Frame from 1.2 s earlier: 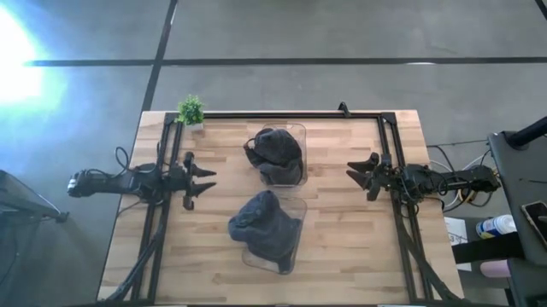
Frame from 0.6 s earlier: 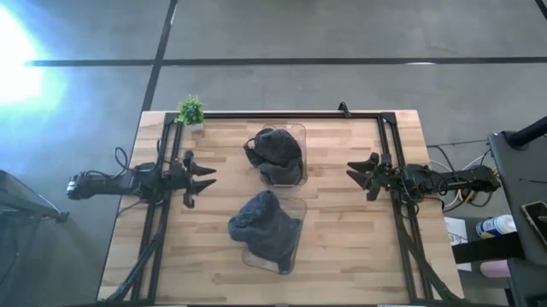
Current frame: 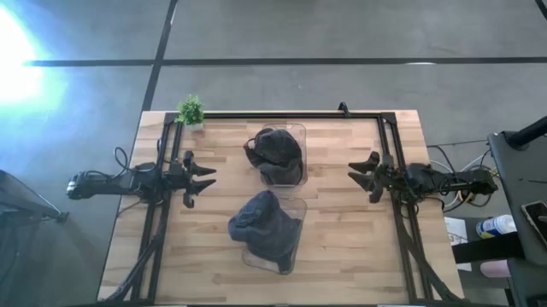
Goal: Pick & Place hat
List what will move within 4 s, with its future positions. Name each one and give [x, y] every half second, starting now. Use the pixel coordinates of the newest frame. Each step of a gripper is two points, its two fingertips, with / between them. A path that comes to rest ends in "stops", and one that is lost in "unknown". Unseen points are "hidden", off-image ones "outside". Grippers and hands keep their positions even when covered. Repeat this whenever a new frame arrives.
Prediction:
robot's right gripper: [348, 173]/[348, 165] [349, 187]/[347, 176] stops

